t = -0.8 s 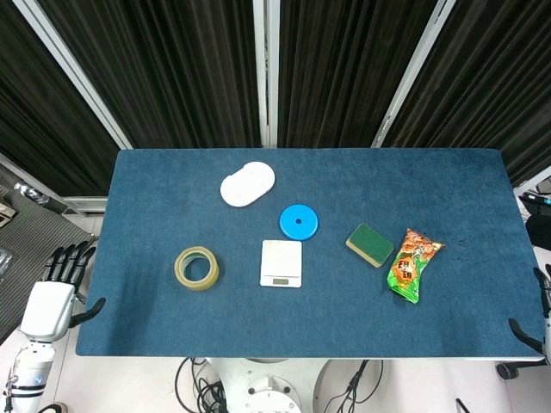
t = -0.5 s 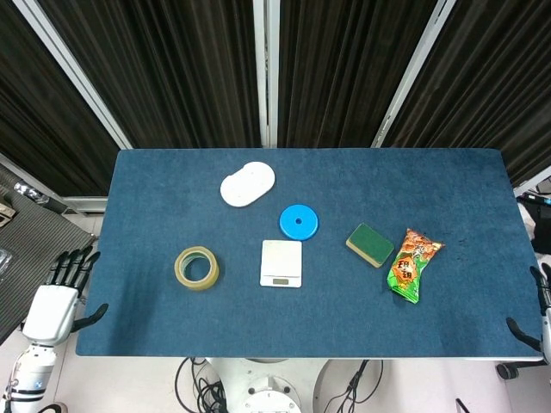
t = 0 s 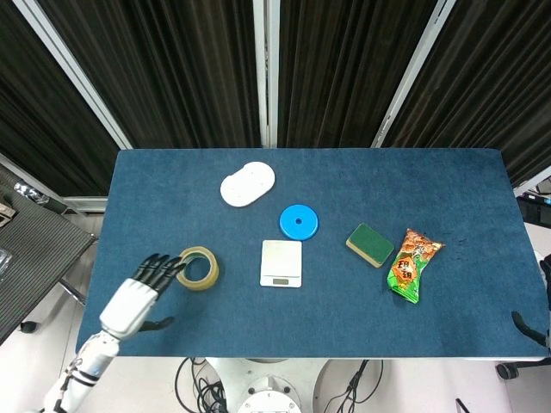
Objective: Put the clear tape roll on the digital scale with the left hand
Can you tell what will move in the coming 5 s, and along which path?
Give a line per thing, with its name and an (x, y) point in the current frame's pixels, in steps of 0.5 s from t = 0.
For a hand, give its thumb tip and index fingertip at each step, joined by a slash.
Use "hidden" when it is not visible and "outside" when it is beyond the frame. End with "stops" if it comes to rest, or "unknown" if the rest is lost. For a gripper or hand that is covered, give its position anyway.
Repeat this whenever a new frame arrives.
clear yellowish tape roll: (196, 268) (196, 268) (196, 268) (196, 268) (196, 268) (196, 268) (196, 268) (196, 268) (196, 268) (196, 268) (214, 264)
left robot hand: (172, 319)/(185, 265) (223, 325)/(244, 275) (252, 327)/(277, 282) (250, 326)/(272, 282) (250, 324)/(272, 282) (254, 321)/(275, 284) (248, 319)/(274, 276) (226, 306)/(244, 254) (208, 295)/(218, 241) (201, 293)/(214, 240) (219, 286)/(231, 246)
right robot hand: (514, 312)/(541, 262) (518, 312)/(545, 261) (522, 312)/(548, 261) (522, 314)/(548, 262) (521, 315)/(548, 262) (521, 318)/(548, 264) (520, 318)/(548, 265) (522, 316)/(549, 264) stops

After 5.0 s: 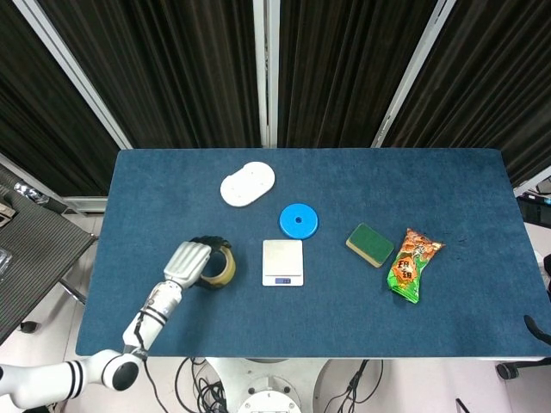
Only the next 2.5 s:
clear yellowish tape roll: (214, 264) (250, 259) (280, 255) stops
left robot hand: (219, 286)/(231, 246) (257, 283)/(269, 243) (288, 279)/(301, 238) (284, 278)/(301, 229) (229, 283)/(242, 233) (156, 290)/(160, 237)
right robot hand: (526, 317)/(549, 265) (526, 316)/(549, 265) (526, 315)/(549, 265) (525, 317)/(549, 265) (520, 316)/(545, 265) (511, 315)/(538, 264)

